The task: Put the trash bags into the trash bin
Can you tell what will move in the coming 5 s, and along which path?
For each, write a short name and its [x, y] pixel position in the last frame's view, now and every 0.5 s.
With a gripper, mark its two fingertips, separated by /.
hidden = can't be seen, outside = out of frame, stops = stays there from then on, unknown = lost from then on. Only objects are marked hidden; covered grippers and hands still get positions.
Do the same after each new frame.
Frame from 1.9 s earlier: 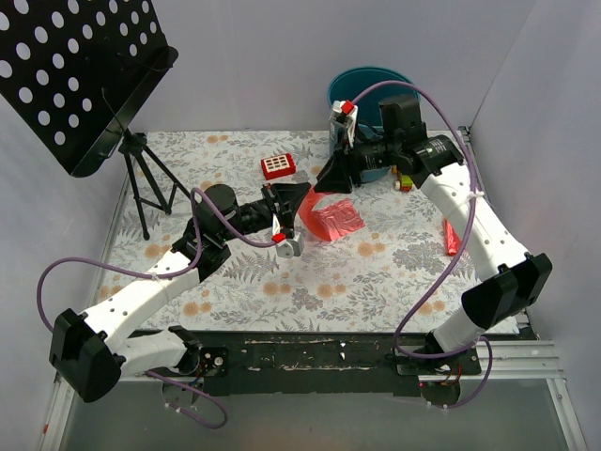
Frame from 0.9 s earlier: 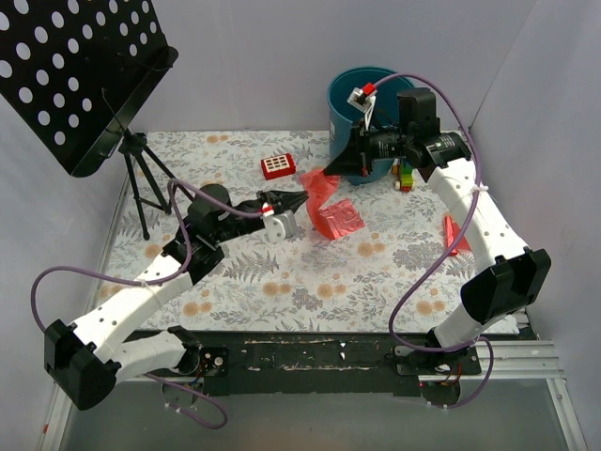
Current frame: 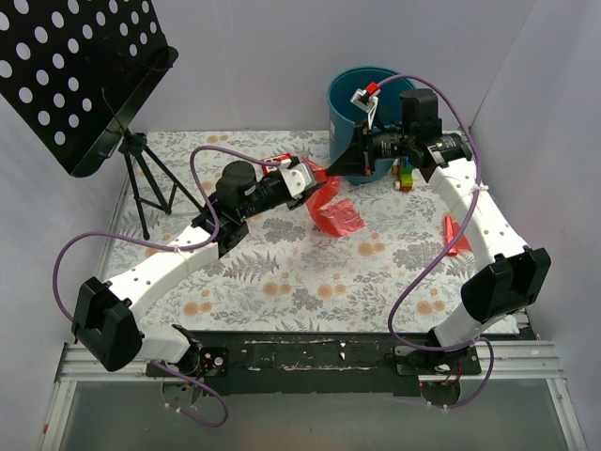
robot's left gripper: [322, 169]/[327, 181] [328, 175]/[329, 178] [327, 177]/[327, 179] [327, 181]/[327, 183] [324, 178]/[325, 180] [320, 179]/[321, 181] [326, 177]/[330, 188] [332, 168]/[335, 176] [334, 175]/[335, 178] [329, 179]/[330, 182] [334, 177]/[338, 190]
robot's right gripper: [326, 171]/[326, 171] [326, 172]/[326, 172] [337, 165]/[337, 165] [323, 178]/[325, 171] [323, 179]/[323, 178] [346, 162]/[346, 162] [337, 169]/[337, 169] [333, 176]/[333, 176] [333, 176]/[333, 176] [343, 171]/[343, 171] [337, 176]/[337, 176]

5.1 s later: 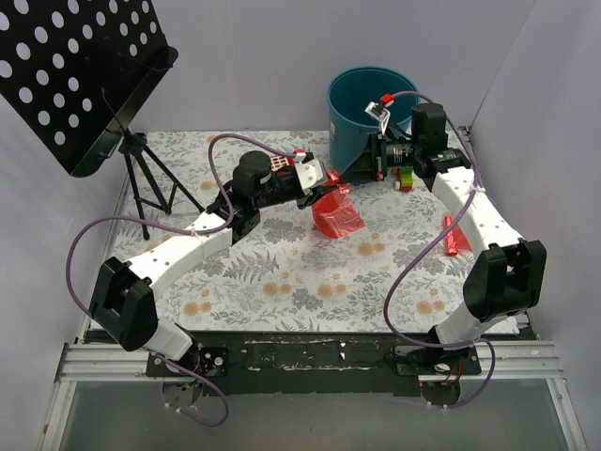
robot's left gripper: [335, 177]/[339, 187] [338, 183]/[339, 185] [334, 185]/[335, 187] [333, 185]/[334, 187] [332, 183]/[333, 185] [324, 181]/[324, 184] [328, 184]/[328, 187] [319, 180]/[320, 182] [323, 184]/[324, 186] [323, 184]/[323, 186] [316, 183]/[317, 187]
robot's right gripper: [336, 179]/[336, 179] [335, 180]/[335, 180] [344, 173]/[344, 173] [337, 177]/[338, 174] [336, 177]/[336, 177] [340, 176]/[341, 170] [329, 181]/[328, 180] [346, 170]/[346, 170] [326, 180]/[326, 173] [324, 177]/[324, 177] [340, 170]/[340, 170]

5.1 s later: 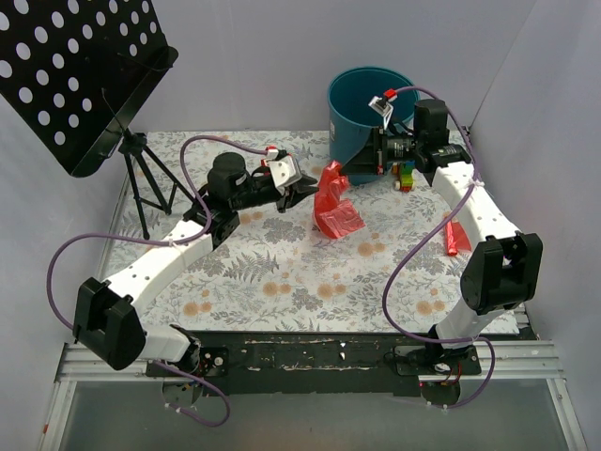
robot's left gripper: [317, 182]/[320, 188] [330, 170]/[334, 181] [334, 168]/[338, 180] [331, 171]/[334, 178] [338, 179]/[338, 181] [331, 180]/[332, 182] [326, 182]/[326, 184] [327, 185]/[327, 187] [327, 185]/[328, 187] [317, 179]/[317, 181] [332, 177]/[334, 186]
robot's right gripper: [339, 170]/[339, 170] [334, 175]/[334, 175] [333, 175]/[333, 175] [333, 174]/[333, 174] [334, 173]/[334, 173] [339, 176]/[339, 176] [345, 175]/[346, 174] [335, 182]/[337, 178] [329, 183]/[329, 183] [346, 174]/[346, 174] [344, 175]/[344, 175]

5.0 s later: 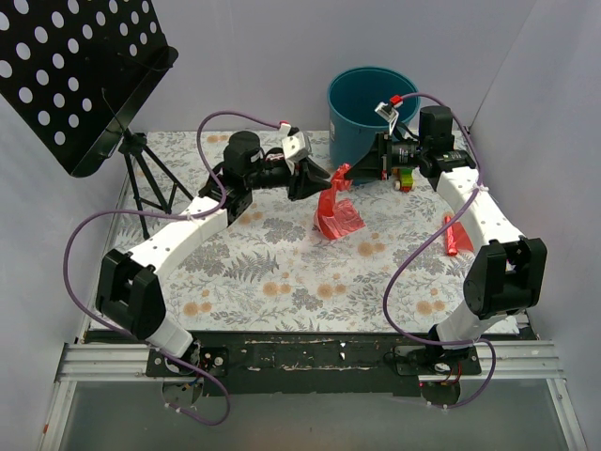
robot's left gripper: [330, 177]/[333, 185] [341, 172]/[343, 179] [340, 181]/[340, 183] [336, 179]/[337, 181] [334, 174]/[337, 183] [341, 177]/[343, 186] [346, 179]/[347, 183] [344, 181]/[344, 183] [336, 183]/[336, 185] [326, 176]/[327, 182] [347, 176]/[349, 186]
robot's right gripper: [344, 175]/[344, 175] [341, 175]/[341, 175] [342, 181]/[342, 181] [345, 182]/[345, 182] [348, 180]/[348, 180] [347, 180]/[347, 180] [346, 181]/[346, 181] [346, 181]/[346, 181] [347, 182]/[347, 182] [355, 181]/[355, 181] [355, 180]/[355, 180]

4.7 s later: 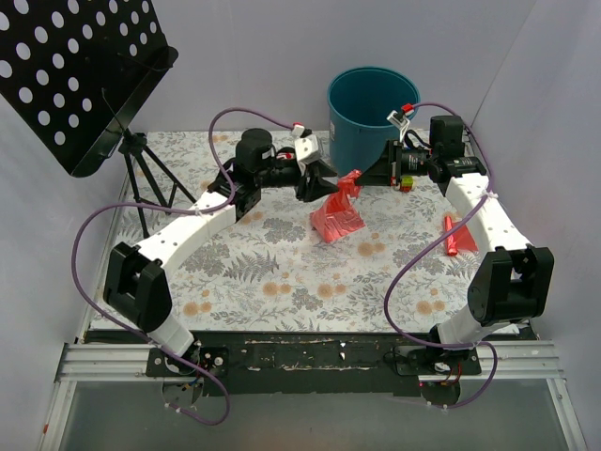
robot's left gripper: [336, 175]/[340, 188] [349, 175]/[351, 181] [341, 177]/[342, 179] [330, 168]/[336, 183] [351, 174]/[353, 180] [351, 176]/[351, 178] [338, 174]/[339, 176] [336, 173]/[337, 175] [337, 177]/[338, 179] [339, 176]/[340, 178] [335, 173]/[336, 175]
robot's right gripper: [355, 181]/[355, 181] [354, 180]/[354, 180] [355, 181]/[355, 181] [359, 179]/[359, 179] [358, 179]/[358, 179] [359, 180]/[359, 180] [370, 178]/[370, 178] [358, 178]/[364, 174] [355, 177]/[361, 172] [353, 176]/[357, 172] [356, 170]/[356, 170]

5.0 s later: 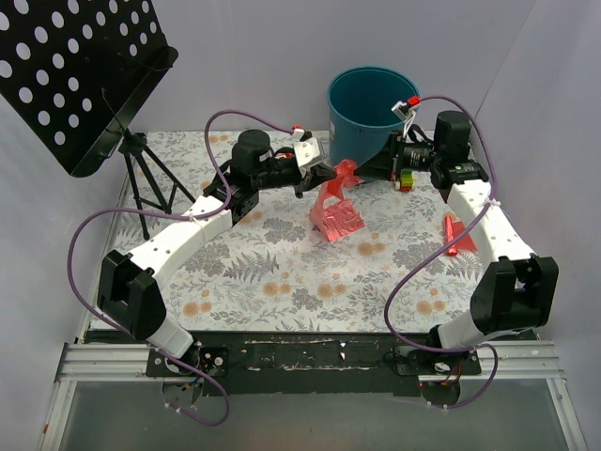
robot's left gripper: [336, 174]/[337, 176] [330, 175]/[331, 177] [327, 172]/[327, 174] [328, 178]/[327, 180] [327, 175]/[326, 177] [323, 177]/[323, 180] [322, 165]/[323, 181] [342, 164]/[345, 175] [343, 164]/[345, 170] [340, 169]/[341, 171] [320, 168]/[321, 170]
robot's right gripper: [354, 170]/[354, 170] [359, 174]/[364, 169] [351, 182]/[355, 165] [339, 179]/[340, 166] [338, 178]/[338, 173] [346, 173]/[346, 173] [352, 170]/[352, 170] [352, 168]/[352, 168] [352, 167]/[352, 167] [353, 164]/[353, 164] [361, 164]/[361, 164]

